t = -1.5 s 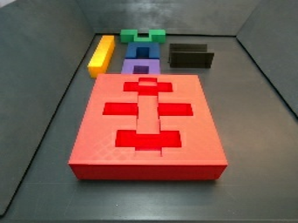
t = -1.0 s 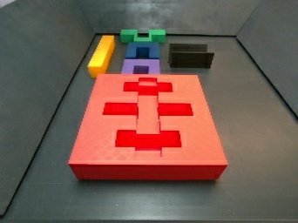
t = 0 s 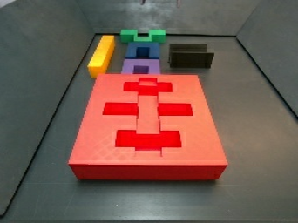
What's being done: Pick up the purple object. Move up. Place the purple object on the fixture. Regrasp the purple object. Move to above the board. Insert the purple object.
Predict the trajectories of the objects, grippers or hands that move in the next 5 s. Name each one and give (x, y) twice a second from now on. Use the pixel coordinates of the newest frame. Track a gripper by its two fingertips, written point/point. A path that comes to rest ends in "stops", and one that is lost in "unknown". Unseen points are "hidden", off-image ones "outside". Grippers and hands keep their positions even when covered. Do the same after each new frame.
gripper: (177, 5)/(143, 2) (186, 33)/(152, 31) (175, 58)/(140, 55) (169, 59)/(135, 57) (169, 67)/(136, 67) (170, 76)/(138, 76) (172, 80)/(140, 80) (171, 84)/(140, 83) (161, 83)/(147, 83) (161, 81)/(147, 80) (159, 82)/(145, 82)

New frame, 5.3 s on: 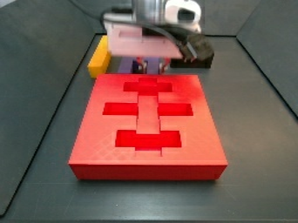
purple U-shaped block: (139, 66) (149, 57) (161, 49) (180, 49) (198, 47) (209, 34) (212, 28) (207, 32) (202, 39) (196, 45) (194, 47)
gripper: (159, 79)/(145, 78) (164, 63)/(149, 63) (183, 55)/(167, 56) (204, 50)/(187, 51) (224, 45)/(207, 48) (242, 14)/(225, 17) (238, 20)/(222, 23) (230, 29)/(215, 31) (225, 35)/(211, 37) (216, 42)/(203, 44) (223, 43)/(193, 45)

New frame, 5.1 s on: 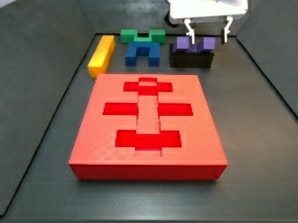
gripper: (224, 42)/(194, 45) (228, 20)/(196, 23) (230, 23)/(198, 24) (235, 24)/(202, 23) (243, 18)/(209, 17) (251, 12)/(214, 14) (249, 12)/(212, 14) (249, 20)/(212, 24) (250, 29)/(215, 33) (242, 30)/(210, 36) (234, 32)/(204, 39)

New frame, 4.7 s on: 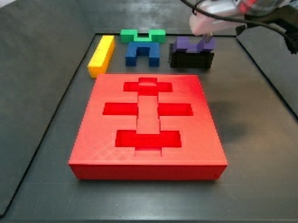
purple U-shaped block: (193, 47) (193, 47) (193, 47) (193, 47) (194, 47) (196, 46) (196, 46) (195, 46) (193, 46) (200, 0) hidden
gripper: (237, 32)/(206, 39) (233, 31)/(202, 37) (229, 37)/(198, 40) (227, 40)/(196, 43) (225, 44)/(196, 47) (217, 44)/(204, 45) (218, 44)/(205, 45) (216, 44)/(203, 45) (214, 42)/(201, 44) outside outside

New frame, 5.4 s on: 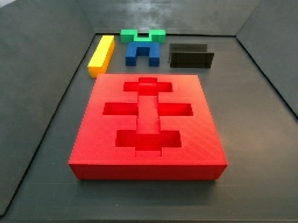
purple U-shaped block: hidden hidden (129, 0) (128, 0) (121, 13) (131, 55) (149, 82) (153, 101) (159, 108) (157, 101) (150, 108)
gripper: outside outside outside outside outside (179, 27)/(145, 28) (199, 59)/(165, 60) (200, 78)/(168, 78) (205, 83)/(174, 86) (201, 76)/(169, 81) (190, 91)/(159, 94)

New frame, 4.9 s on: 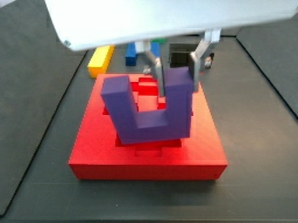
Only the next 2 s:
purple U-shaped block: (149, 108) (150, 112) (146, 116) (146, 126) (149, 135)
gripper: (192, 87)/(160, 91) (192, 96)/(162, 99) (186, 99)/(158, 101) (184, 106)/(156, 107) (186, 127)/(161, 127)

